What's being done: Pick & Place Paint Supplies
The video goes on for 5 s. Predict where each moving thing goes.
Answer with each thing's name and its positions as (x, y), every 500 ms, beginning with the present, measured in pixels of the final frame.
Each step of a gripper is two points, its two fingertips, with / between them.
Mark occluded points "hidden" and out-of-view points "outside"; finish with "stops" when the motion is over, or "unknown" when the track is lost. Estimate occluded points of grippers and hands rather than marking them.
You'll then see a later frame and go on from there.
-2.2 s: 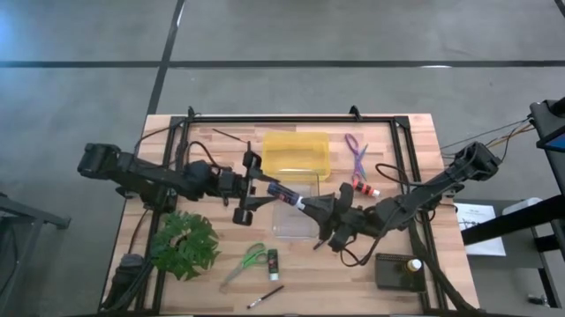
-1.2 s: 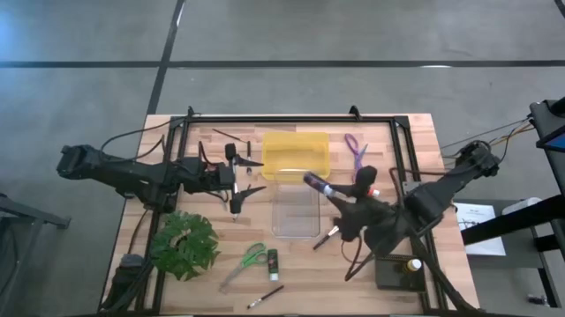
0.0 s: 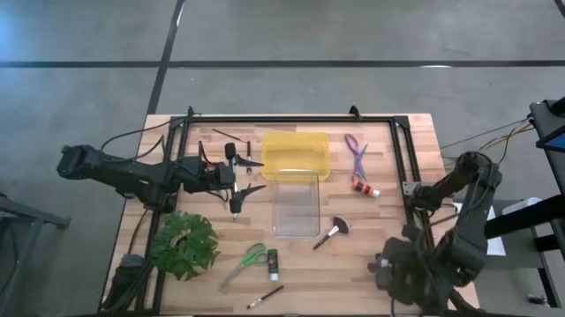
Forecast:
robot's right gripper: (385, 267)/(387, 260) (395, 287)/(398, 281) (403, 283)/(407, 277) (407, 281)/(410, 275) (409, 281)/(413, 275) (409, 281)/(412, 276) (408, 282)/(413, 274) (406, 285)/(414, 272) (399, 278)/(407, 265) (375, 237)/(381, 223) (372, 203)/(379, 191)

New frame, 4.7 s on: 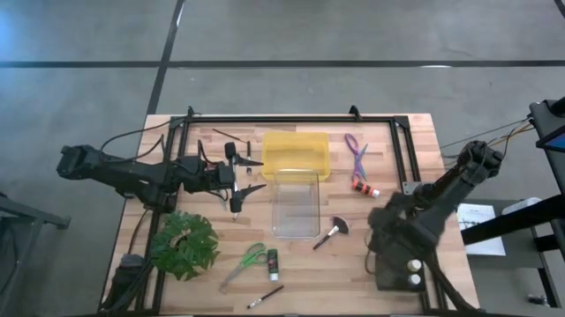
orange paint bottle: (365, 189) (365, 189) (365, 189) (365, 189) hidden hidden hidden (332, 196) (315, 212) (309, 216) (304, 218)
robot's left gripper: (264, 164)/(266, 185) (264, 165)/(266, 185) (264, 165)/(266, 185) (264, 165)/(266, 185) (264, 165)/(266, 185) (264, 165)/(266, 185) (264, 165)/(266, 185) (274, 180)/(273, 201) (297, 201)/(290, 221) (297, 208)/(290, 227) (298, 208)/(290, 227)
robot's right gripper: (372, 223)/(379, 209) (370, 199)/(376, 187) (373, 198)/(376, 190) (372, 199)/(377, 188) (370, 200)/(376, 189) (369, 204)/(375, 195) (365, 203)/(368, 198) (338, 206)/(340, 200) (323, 220)/(323, 214) (318, 226)/(317, 219) (312, 225)/(311, 219)

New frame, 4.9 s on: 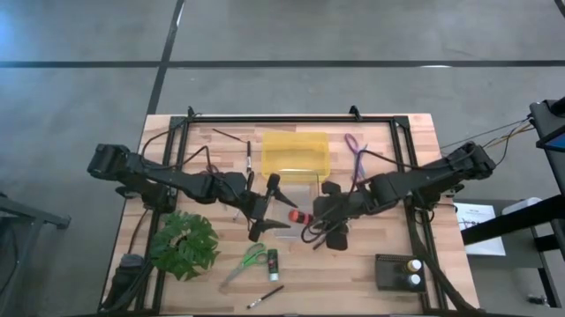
orange paint bottle: (305, 218) (303, 218) (301, 217) (301, 212) (302, 204) (303, 196) (302, 196) (302, 197) (302, 197) (301, 199) (303, 202)
robot's left gripper: (298, 208)/(290, 227) (297, 208)/(290, 227) (296, 212)/(293, 221) (296, 211)/(293, 220) (295, 192)/(294, 201) (296, 187)/(293, 198) (295, 187)/(292, 197) (294, 188)/(291, 197) (294, 188)/(291, 197) (294, 188)/(291, 198) (297, 189)/(293, 205)
robot's right gripper: (314, 226)/(313, 219) (309, 224)/(308, 217) (309, 224)/(308, 217) (308, 226)/(306, 205) (318, 220)/(319, 197) (328, 217)/(331, 203) (316, 215)/(318, 209) (318, 209)/(321, 202) (312, 203)/(315, 195) (312, 202)/(314, 198) (313, 206)/(315, 202)

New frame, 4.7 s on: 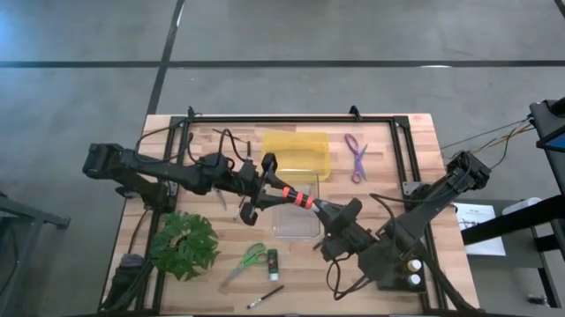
orange paint bottle: (301, 200) (304, 203) (318, 220) (309, 247) hidden hidden hidden hidden hidden hidden hidden
robot's left gripper: (295, 190)/(292, 201) (298, 184)/(292, 206) (287, 165)/(287, 191) stops
robot's right gripper: (312, 204)/(314, 200) (315, 208)/(317, 204) (328, 226)/(331, 221) (321, 251)/(321, 243) (362, 258)/(362, 251) (392, 269)/(393, 262) (398, 273)/(399, 266) (402, 272)/(402, 265) (402, 269)/(402, 262) (399, 268)/(400, 262) (397, 273)/(399, 258)

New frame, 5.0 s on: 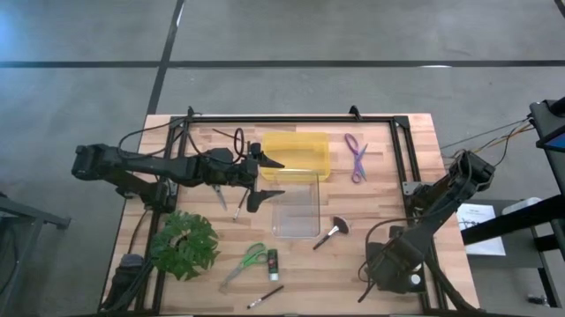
robot's left gripper: (284, 167)/(285, 192) (284, 167)/(285, 192) (282, 170)/(281, 195) (269, 170)/(268, 194) (251, 192)/(246, 214) (261, 229)/(244, 251) (286, 234)/(271, 248) (289, 242)/(272, 253) (284, 248)/(266, 255) stops
robot's right gripper: (397, 273)/(399, 258) (397, 269)/(400, 255) (366, 237)/(368, 220) (366, 233)/(368, 216) (366, 227)/(369, 210) (365, 223)/(368, 206) (363, 225)/(366, 208) (363, 226)/(366, 209) (362, 227)/(365, 209) (361, 230)/(363, 212) (360, 231)/(363, 213)

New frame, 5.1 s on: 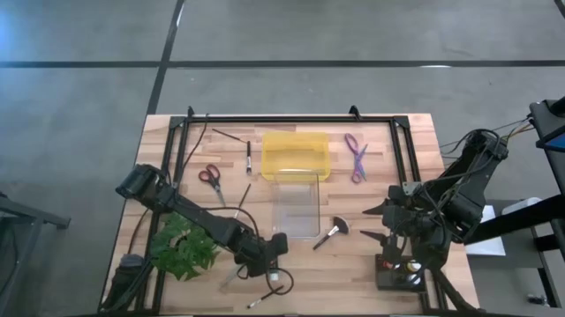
dark green paint bottle: (273, 264) (273, 264) (274, 264) (277, 261) (288, 250) (302, 217) (302, 213) (303, 215) (304, 217) (305, 217) (312, 213)
robot's left gripper: (284, 251)/(265, 255) (282, 252)/(264, 256) (275, 254)/(271, 254) (278, 250)/(273, 251) (286, 239)/(283, 242) (297, 207)/(296, 212) (298, 205)/(297, 210) (298, 205)/(297, 210) (298, 205)/(297, 211) (299, 200)/(296, 212) (278, 166)/(280, 187)
robot's right gripper: (360, 231)/(363, 214) (360, 232)/(363, 215) (361, 233)/(363, 215) (360, 235)/(362, 218) (354, 254)/(351, 235) (326, 245)/(326, 230) (311, 232)/(310, 217) (312, 230)/(312, 216) (312, 229)/(312, 223) (312, 228)/(312, 222) (318, 224)/(318, 218)

